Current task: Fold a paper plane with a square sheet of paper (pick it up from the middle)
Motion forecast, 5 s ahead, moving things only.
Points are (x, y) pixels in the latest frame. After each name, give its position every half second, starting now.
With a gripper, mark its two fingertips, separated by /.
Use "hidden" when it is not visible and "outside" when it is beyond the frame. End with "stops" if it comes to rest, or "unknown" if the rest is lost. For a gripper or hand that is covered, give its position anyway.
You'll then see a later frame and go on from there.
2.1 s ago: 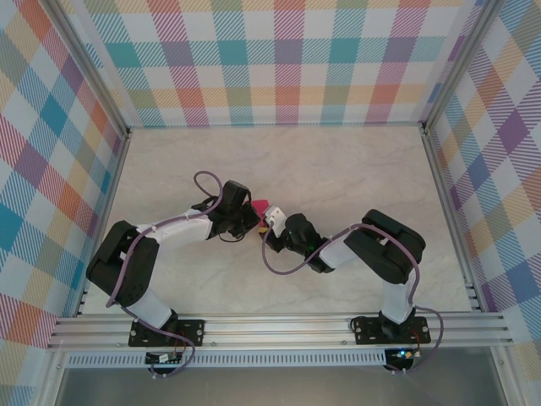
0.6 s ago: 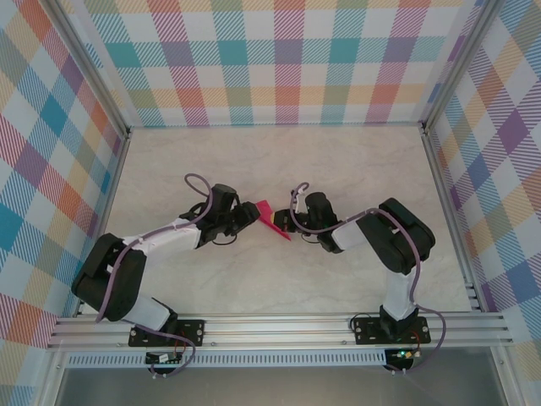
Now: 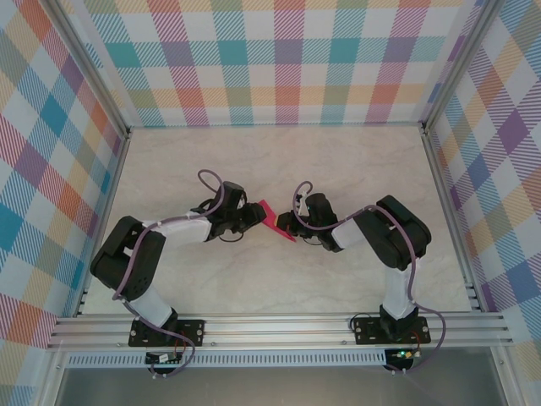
robot's left gripper: (255, 220)/(263, 215) (263, 218)/(268, 215) (266, 219)/(270, 217) (266, 220)/(270, 218) (267, 219)/(270, 217) (267, 219)/(269, 218) (268, 218)/(270, 217) (268, 218)/(270, 217) (268, 216)/(276, 213) (269, 216)/(277, 212) (274, 216)/(280, 213)

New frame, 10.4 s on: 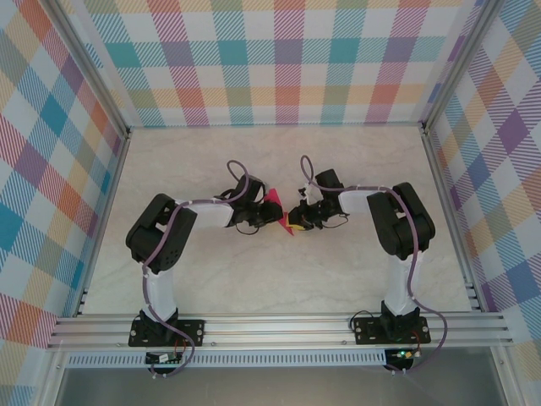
robot's right gripper: (286, 225)/(288, 226) (285, 221)/(288, 222) (283, 217)/(286, 219) (281, 220)/(283, 221) (282, 221)/(283, 221) (282, 221)/(283, 221) (283, 222)/(283, 222) (283, 222)/(284, 222) (283, 222)/(284, 222) (283, 222)/(284, 222) (283, 212)/(290, 214)

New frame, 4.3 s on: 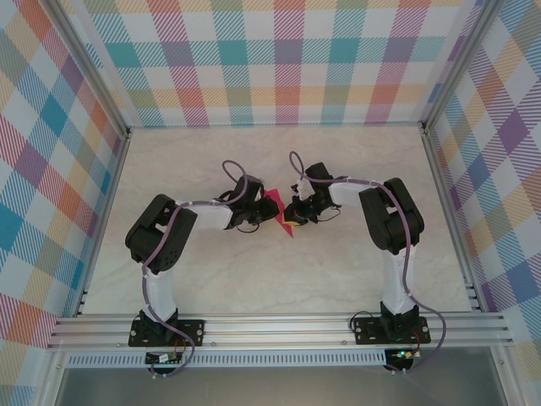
robot's right gripper: (284, 222)/(284, 222) (282, 219)/(286, 221) (288, 212)/(295, 215) (284, 223)/(288, 224) (289, 225)/(291, 226) (283, 221)/(284, 222) (286, 229)/(286, 229) (288, 230)/(288, 230) (290, 233)/(290, 233) (298, 242)/(298, 242) (286, 228)/(286, 228)

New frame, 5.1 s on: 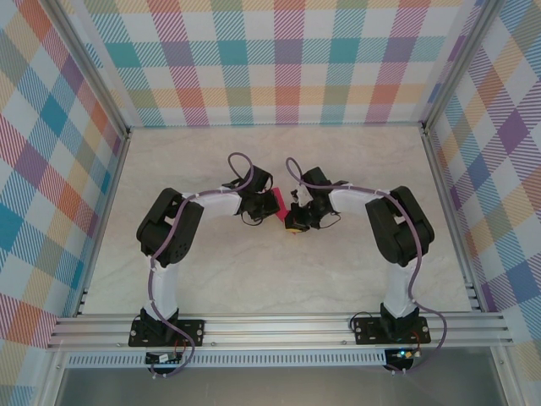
robot's left gripper: (275, 211)/(277, 210) (276, 211)/(278, 209) (277, 211)/(279, 209) (276, 210)/(279, 208) (273, 205)/(277, 204) (262, 190)/(266, 188) (252, 183)/(256, 182) (279, 201)/(282, 200) (279, 207)/(282, 206) (274, 201)/(277, 200) (258, 191)/(261, 191)

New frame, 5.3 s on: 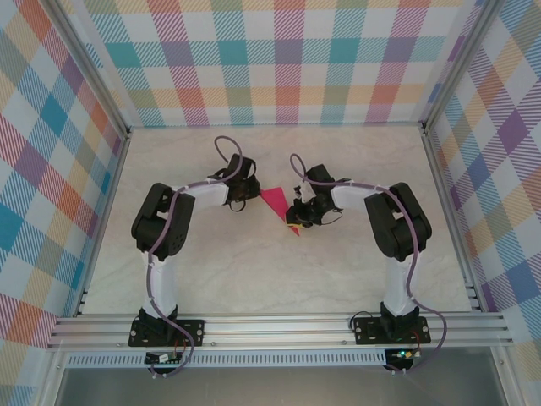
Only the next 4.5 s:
red folded paper: (281, 206) (281, 206) (281, 206) (280, 207) (278, 207) (282, 199) (288, 208) (289, 218) stops
robot's left gripper: (251, 190)/(255, 189) (248, 192)/(263, 190) (271, 201)/(293, 201) (270, 209)/(280, 209) (269, 208)/(269, 208) (269, 196)/(269, 196) (281, 204)/(281, 204) (279, 217)/(279, 217) stops
robot's right gripper: (287, 224)/(289, 225) (301, 207)/(316, 211) (323, 215)/(349, 224) (325, 214)/(351, 224) (324, 214)/(351, 224) (320, 210)/(344, 221) (313, 209)/(329, 217) (294, 224)/(306, 228) (285, 230)/(294, 233) (283, 228)/(291, 230)

